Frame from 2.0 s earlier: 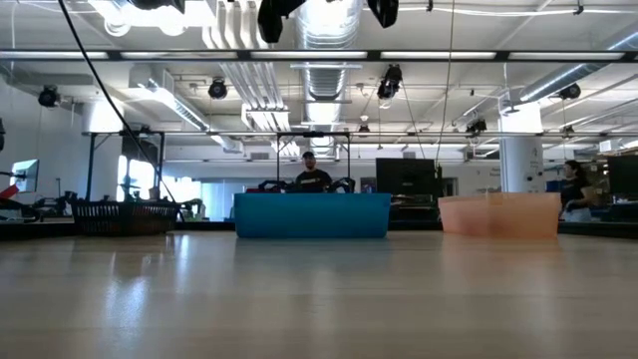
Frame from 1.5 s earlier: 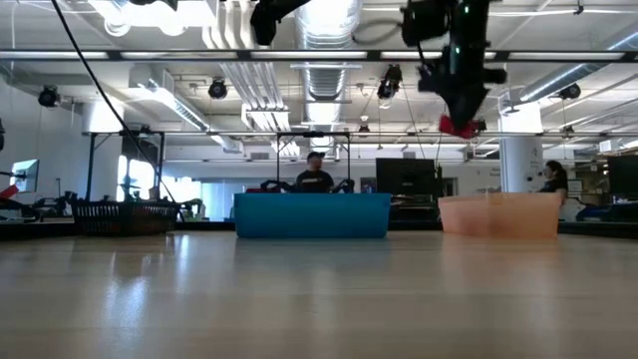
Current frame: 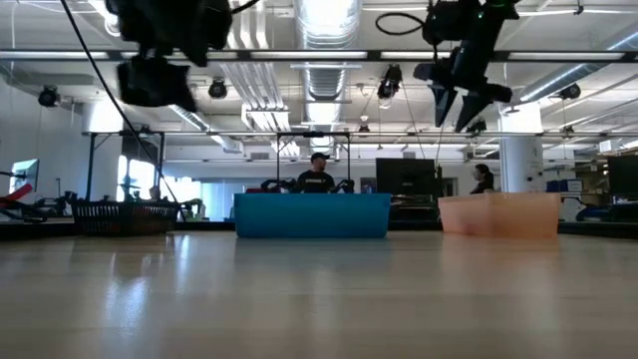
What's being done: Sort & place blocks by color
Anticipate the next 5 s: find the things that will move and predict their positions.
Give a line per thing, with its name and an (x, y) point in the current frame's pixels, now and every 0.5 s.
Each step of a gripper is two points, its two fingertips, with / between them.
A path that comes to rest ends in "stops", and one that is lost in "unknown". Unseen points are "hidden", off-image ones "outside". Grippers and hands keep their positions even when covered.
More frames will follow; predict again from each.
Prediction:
orange block: hidden hidden hidden hidden hidden hidden (128, 154) (131, 177) (131, 203) hidden hidden
robot's left gripper: (197, 106)/(208, 68) outside outside outside outside (34, 191)/(35, 186) (158, 145)/(168, 145) (132, 170)/(144, 174) (128, 168)/(149, 174) (177, 120)/(194, 114) (189, 98)/(193, 91)
robot's right gripper: (440, 130)/(458, 134) (425, 123)/(440, 128) (420, 138)/(435, 142) (416, 139)/(431, 143) (416, 138)/(431, 143) (418, 126)/(432, 131) (418, 109)/(433, 115) (416, 107)/(430, 114) (415, 107)/(429, 113) (388, 54)/(396, 66) (440, 91)/(447, 103)

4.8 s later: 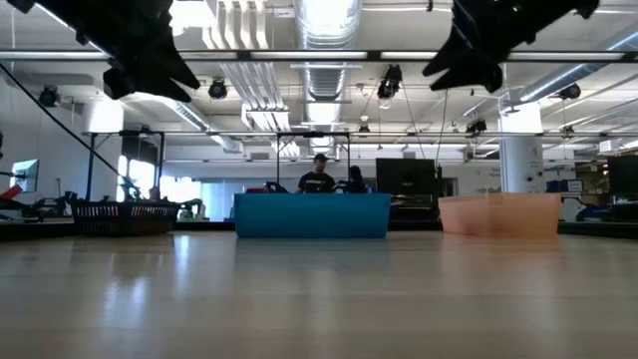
robot's left gripper: (190, 100)/(198, 89) (181, 102)/(182, 101) (183, 66)/(183, 66) (166, 37)/(166, 37) (149, 40)/(149, 40) (147, 75)/(147, 75) (148, 82)/(148, 82) (149, 90)/(149, 90) stops
robot's right gripper: (420, 69)/(426, 82) (451, 74)/(454, 87) (481, 44)/(478, 61) (494, 44)/(490, 61) (493, 58)/(489, 75) (488, 89)/(487, 104) (487, 114)/(491, 129) stops

